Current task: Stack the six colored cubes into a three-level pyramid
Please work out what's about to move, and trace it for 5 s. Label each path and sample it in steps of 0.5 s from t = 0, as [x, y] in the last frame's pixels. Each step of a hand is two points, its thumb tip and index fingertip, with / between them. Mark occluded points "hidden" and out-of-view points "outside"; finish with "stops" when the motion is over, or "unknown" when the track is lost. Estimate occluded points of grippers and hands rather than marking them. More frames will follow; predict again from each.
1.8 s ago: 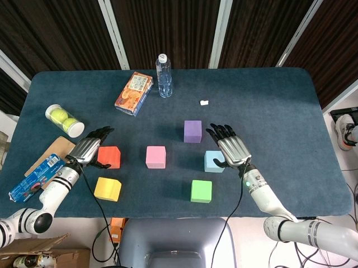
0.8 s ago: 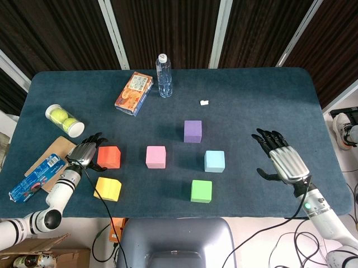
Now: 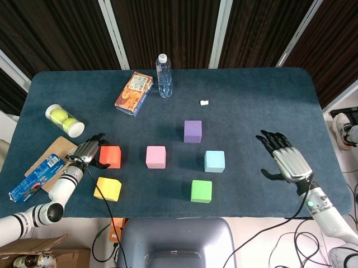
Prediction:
orange cube: [110, 157] [127, 154] [135, 155] [141, 157] stops
left hand: [109, 165]/[109, 143] [126, 163]/[126, 141] [135, 164]/[135, 142] [140, 166]/[141, 144] [141, 166]/[141, 144] [141, 167]/[142, 143] [134, 169]/[138, 140] [113, 174]/[118, 139] [74, 185]/[79, 146] [65, 188]/[68, 149] [64, 188]/[67, 149]
right hand: [261, 170]/[256, 136] [263, 170]/[258, 137] [265, 170]/[260, 137] [267, 170]/[263, 137] [267, 171]/[263, 137] [267, 171]/[263, 137] [266, 171]/[261, 138] [258, 173]/[253, 140] [232, 175]/[227, 144] [212, 176]/[208, 147] [214, 172]/[211, 144]

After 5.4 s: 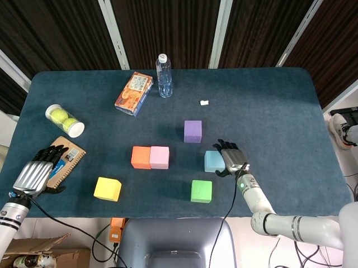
light blue cube: [214, 161] [207, 157] [195, 153] [187, 155] [185, 157] [186, 157] [188, 158] [187, 160] [185, 156] [184, 157] [181, 157]
left hand: [65, 188]/[68, 149] [63, 186]/[66, 147] [59, 185]/[60, 144] [55, 184]/[55, 144] stops
right hand: [216, 171]/[213, 146] [210, 166]/[209, 144] [198, 162]/[197, 140] [189, 163]/[189, 142] [188, 165]/[187, 144] [189, 166]/[188, 145] [190, 167]/[190, 145] [189, 169]/[188, 147] [187, 165]/[186, 144] [186, 166]/[185, 145] [182, 166]/[182, 145]

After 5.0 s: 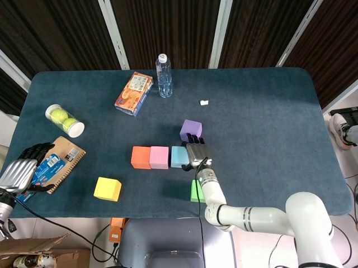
right hand: [182, 166]/[182, 145] [181, 166]/[180, 145] [180, 166]/[180, 142] [182, 168]/[181, 139] [195, 168]/[191, 143] [210, 168]/[203, 155] [202, 169]/[195, 158] [194, 170]/[186, 161] [192, 170]/[184, 161] [198, 173]/[190, 160] [208, 165]/[203, 139]

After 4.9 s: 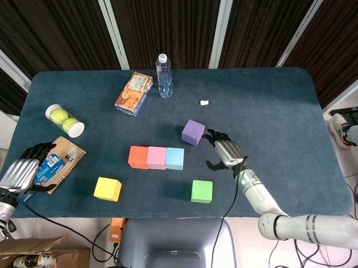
yellow cube: [107, 189] [107, 189] [107, 189] [107, 189] [107, 189] [110, 182] [122, 162] [135, 152] [141, 151] [144, 151] [144, 151]
left hand: [56, 185]/[56, 145] [66, 198]/[70, 159] [87, 212]/[97, 175] [99, 207]/[108, 176] [105, 200]/[110, 176] [108, 193]/[111, 168] [120, 173]/[122, 148] [134, 162]/[136, 138] [140, 161]/[142, 137] [143, 160]/[144, 137] [144, 161]/[146, 138]
right hand: [206, 162]/[202, 136] [217, 170]/[211, 142] [227, 168]/[222, 139] [231, 168]/[226, 140] [233, 169]/[228, 141] [238, 166]/[234, 138] [243, 161]/[240, 133] [247, 157]/[245, 129] [249, 156]/[247, 129] [251, 156]/[250, 128] [253, 156]/[251, 127]

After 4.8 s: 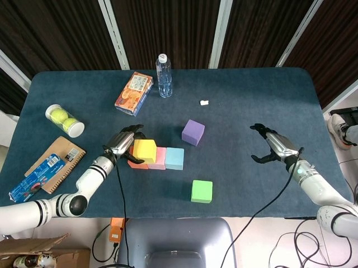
green cube: [202, 192] [202, 192] [202, 192] [202, 192] [202, 192] [202, 192] [202, 192] [202, 192] [202, 190] [210, 174] [193, 158]
left hand: [144, 161]/[145, 138] [144, 161]/[146, 138] [143, 162]/[147, 137] [140, 162]/[145, 133] [120, 167]/[128, 135] [86, 189]/[96, 155] [75, 195]/[84, 161] [71, 197]/[80, 162] [70, 199]/[78, 164] [67, 198]/[73, 161] [65, 195]/[71, 159]
right hand: [252, 156]/[251, 127] [254, 157]/[252, 128] [255, 157]/[254, 128] [257, 157]/[256, 128] [256, 165]/[254, 135] [241, 193]/[237, 160] [224, 202]/[221, 170] [211, 204]/[208, 174] [208, 201]/[209, 178] [216, 185]/[215, 162] [199, 169]/[198, 146]

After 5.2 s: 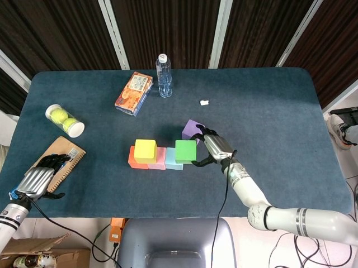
green cube: [186, 152] [178, 151] [173, 150] [169, 152] [167, 152] stops
right hand: [192, 162]/[191, 139] [184, 160]/[183, 137] [179, 159]/[180, 136] [175, 161]/[177, 137] [173, 161]/[175, 136] [171, 161]/[174, 133] [173, 161]/[174, 130] [181, 161]/[180, 129] [198, 162]/[195, 131] [189, 167]/[186, 135] [168, 165]/[169, 131]

